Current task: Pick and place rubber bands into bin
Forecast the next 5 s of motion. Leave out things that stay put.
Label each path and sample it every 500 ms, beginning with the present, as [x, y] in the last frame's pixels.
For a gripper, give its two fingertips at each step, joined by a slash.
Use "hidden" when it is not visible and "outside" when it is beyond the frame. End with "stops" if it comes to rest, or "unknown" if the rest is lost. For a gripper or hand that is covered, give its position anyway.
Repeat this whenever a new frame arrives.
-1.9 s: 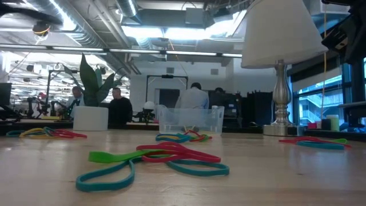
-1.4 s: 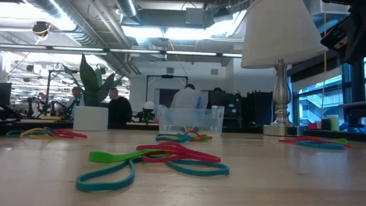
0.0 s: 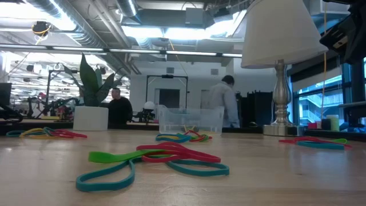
robot's right gripper: [354, 62]/[352, 63] [331, 58]/[331, 58] [300, 37]/[300, 38] [266, 24]/[266, 24] [199, 14]/[199, 14] [212, 40]/[212, 40] [224, 55]/[224, 55] [265, 72]/[265, 72] [308, 51]/[308, 51] [337, 51]/[337, 51] [362, 46]/[362, 46]

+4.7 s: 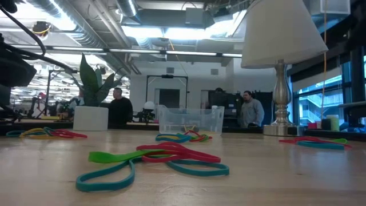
robot's left gripper: outside outside outside outside outside outside/[2, 142] outside [12, 63]/[12, 63] [15, 105]/[16, 107] [1, 143]/outside outside
robot's right gripper: [352, 49]/[352, 49] [358, 59]/[357, 59] [360, 70]/[359, 70] [359, 69]/[359, 69] [359, 63]/[358, 64] [358, 63]/[358, 63] [358, 61]/[358, 62] [358, 61]/[358, 61] [357, 63]/[357, 64] [341, 59]/[341, 60] [330, 51]/[330, 52]

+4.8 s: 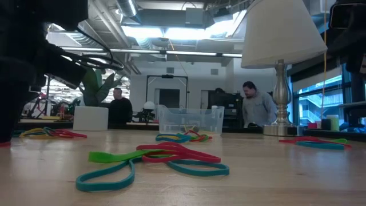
red rubber band: [2, 143] hidden hidden hidden [150, 58] [180, 69] [182, 107] [176, 126] stops
robot's left gripper: outside outside outside outside [144, 24]/[144, 24] [181, 52]/[181, 52] [181, 98]/[181, 98] [175, 113]/[176, 113] [174, 91]/[176, 90] [182, 46]/[182, 46] [177, 8]/[177, 7]
robot's right gripper: [331, 52]/[330, 53] [331, 52]/[330, 53] [332, 56]/[331, 57] [332, 58]/[332, 58] [332, 58]/[332, 58] [322, 56]/[322, 57] [302, 50]/[302, 50] [293, 52]/[293, 52] [292, 54]/[292, 55] [305, 61]/[305, 61] [304, 22]/[304, 22]

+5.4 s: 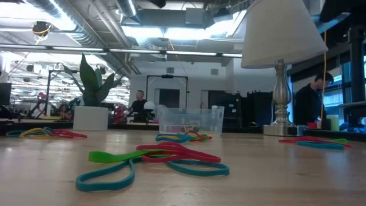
green rubber band: hidden hidden hidden hidden hidden hidden hidden [243, 45] [185, 62] [186, 96] [193, 121]
robot's left gripper: [161, 7]/[161, 7] [114, 22]/[114, 22] [70, 17]/[70, 17] [70, 18]/[69, 17] [70, 18]/[69, 18] [70, 18]/[69, 17] [72, 18]/[71, 18] [107, 40]/[107, 40] [131, 52]/[131, 52] [135, 56]/[135, 55] [135, 56]/[135, 55]
robot's right gripper: [327, 20]/[327, 20] outside outside outside outside outside [351, 61]/[352, 61] [216, 41]/[216, 41] [176, 49]/[176, 49] [182, 101]/[182, 101] [192, 115]/[193, 115]

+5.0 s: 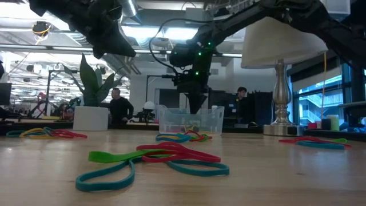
black band: hidden hidden hidden hidden hidden hidden hidden hidden [70, 72] [147, 54] [189, 96]
robot's left gripper: [135, 56]/[135, 55] [135, 57]/[135, 57] [132, 61]/[134, 58] [108, 61]/[108, 59] [58, 77]/[59, 77] [40, 86]/[38, 87] outside outside [65, 68]/[65, 68] [157, 52]/[157, 52] [193, 99]/[193, 99]
robot's right gripper: [192, 115]/[193, 115] [191, 101]/[193, 101] [175, 50]/[176, 50] [249, 63]/[249, 63] [285, 81]/[285, 81] [290, 77]/[290, 78] [291, 76]/[291, 77] [291, 75]/[290, 76] [291, 76]/[291, 76] [289, 73]/[289, 74] [288, 72]/[288, 73]

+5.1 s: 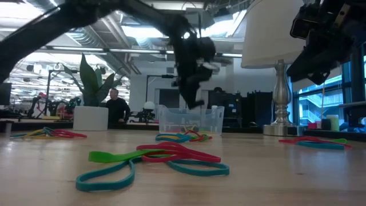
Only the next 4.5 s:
black band: [197, 104] [191, 122] [191, 125] stops
teal rubber band: [150, 173] [150, 173] [150, 173] [150, 173] [150, 173] [150, 173] [150, 173] [150, 173] [150, 173] [160, 154]
robot's left gripper: [192, 109]/[192, 109] [186, 114]/[189, 114] [179, 77]/[183, 76] [159, 63]/[159, 63] [114, 77]/[114, 77] [84, 71]/[84, 71] [73, 72]/[73, 72] stops
robot's right gripper: [288, 72]/[288, 73] [287, 73]/[287, 74] [287, 73]/[287, 74] [280, 61]/[280, 61] [257, 47]/[257, 47] [213, 38]/[213, 38] [225, 110]/[223, 111] [201, 152]/[196, 150] [229, 198]/[225, 194] [229, 108]/[229, 108]

